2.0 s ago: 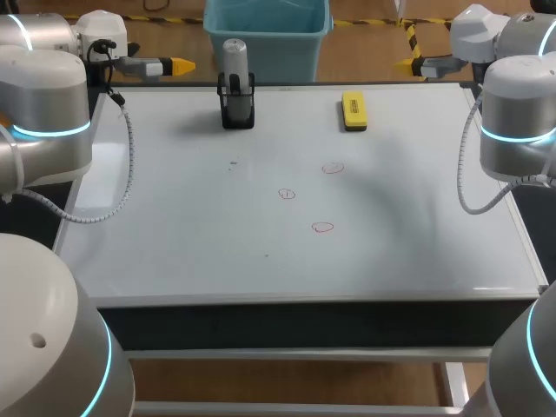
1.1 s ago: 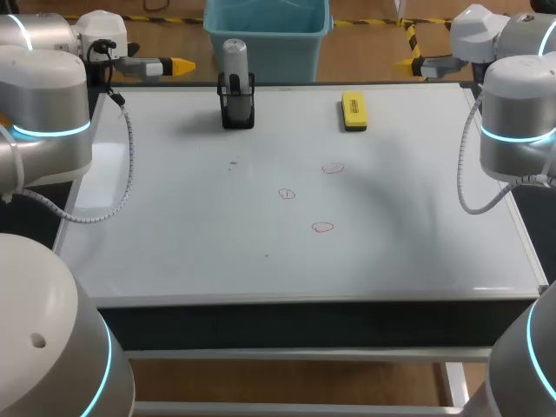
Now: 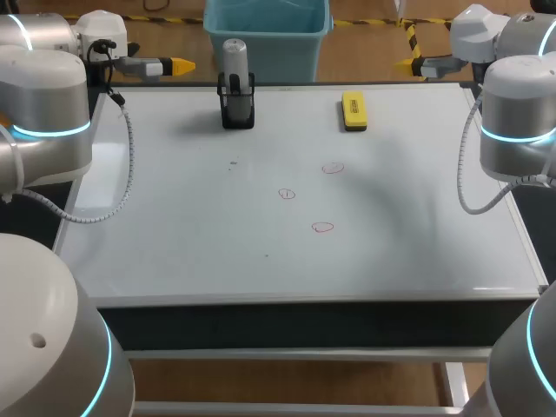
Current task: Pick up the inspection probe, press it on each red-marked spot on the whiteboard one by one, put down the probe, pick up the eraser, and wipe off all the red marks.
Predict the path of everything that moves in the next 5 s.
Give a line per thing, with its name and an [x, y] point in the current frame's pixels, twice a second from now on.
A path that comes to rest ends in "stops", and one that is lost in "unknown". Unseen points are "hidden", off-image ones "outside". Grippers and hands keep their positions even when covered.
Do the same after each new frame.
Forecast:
robot's left gripper: [163, 55] [163, 55] [165, 55] [182, 58] [198, 65] [207, 62] [223, 59] [238, 58] [246, 58] stops

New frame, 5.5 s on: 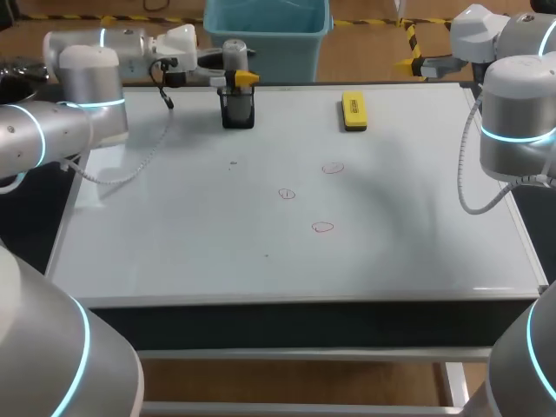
grey inspection probe: [236, 80] [235, 75] [234, 70] [224, 60] [207, 55] [189, 50] [168, 64] [151, 79] stops
robot's left gripper: [251, 63] [249, 62] [244, 52] [244, 30] [236, 8] [201, 20] [175, 38] [158, 56] stops
robot's right gripper: [421, 47] [421, 47] [421, 47] [421, 47] [421, 47] [421, 47] [421, 47] [421, 47] [421, 47] [415, 32] [393, 24]

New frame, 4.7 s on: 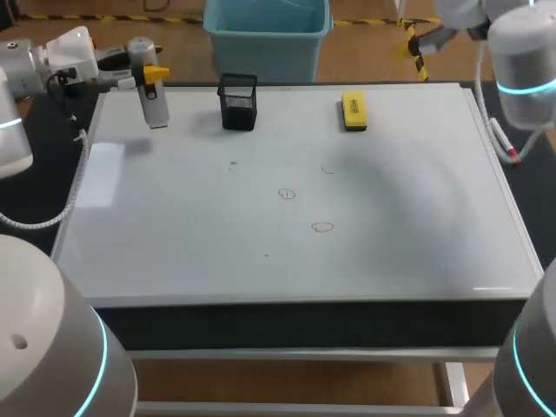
robot's right gripper: [406, 23] [388, 31] [390, 48] [390, 46] [373, 59] [368, 73] [358, 89] [362, 95] [360, 105] [360, 109] [357, 110]

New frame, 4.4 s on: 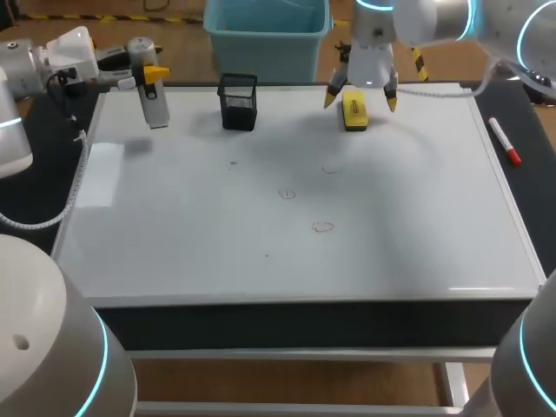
grey inspection probe: [149, 83] [149, 83] [149, 83] [149, 83] [149, 83] [149, 83] [150, 83] [152, 84] [183, 93] [222, 111] [257, 125]
yellow whiteboard eraser: [354, 111] [356, 110] [359, 107] [374, 99] [403, 99] [429, 107] [434, 109] [439, 112] stops
robot's left gripper: [157, 58] [157, 58] [157, 58] [157, 58] [157, 58] [157, 58] [157, 58] [157, 58] [192, 70] [234, 89] [271, 103]
robot's right gripper: [360, 109] [357, 111] [358, 107] [375, 97] [406, 98] [436, 108] [445, 110] stops

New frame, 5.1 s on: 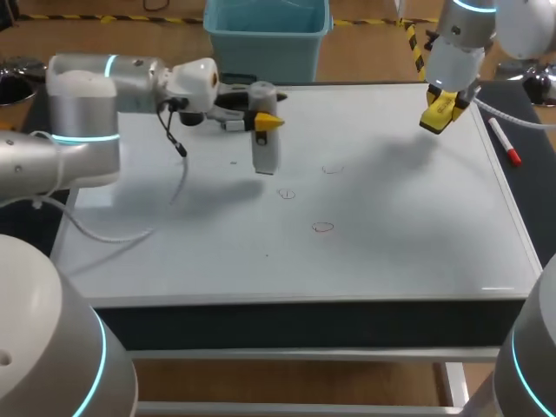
grey inspection probe: [264, 128] [273, 136] [282, 145] [286, 149] [287, 152] [287, 154] [276, 143] [243, 123] [197, 113] [189, 111] [182, 109]
yellow whiteboard eraser: [440, 112] [440, 112] [440, 112] [440, 112] [440, 112] [440, 112] [440, 112] [440, 112] [440, 112] [428, 115] [416, 117]
robot's left gripper: [278, 106] [294, 118] [297, 124] [301, 128] [302, 133] [302, 134] [299, 127] [253, 96] [209, 90] [188, 91] [184, 84]

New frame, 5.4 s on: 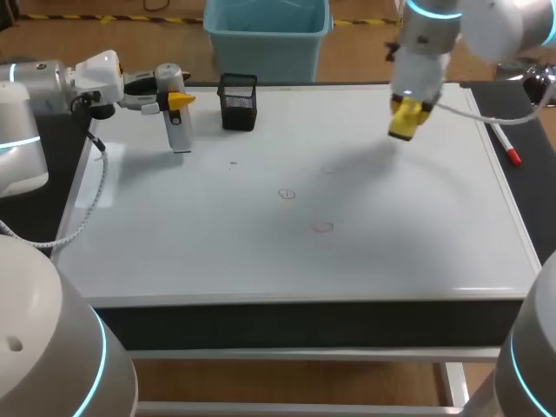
yellow whiteboard eraser: [406, 119] [345, 141] [301, 170] [284, 182] [278, 188] [281, 191] [291, 190] [303, 182] [325, 155] [364, 131] [407, 109]
robot's right gripper: [410, 115] [346, 136] [301, 166] [284, 181] [276, 185] [278, 188] [290, 187] [304, 181] [320, 152] [372, 116] [416, 104]

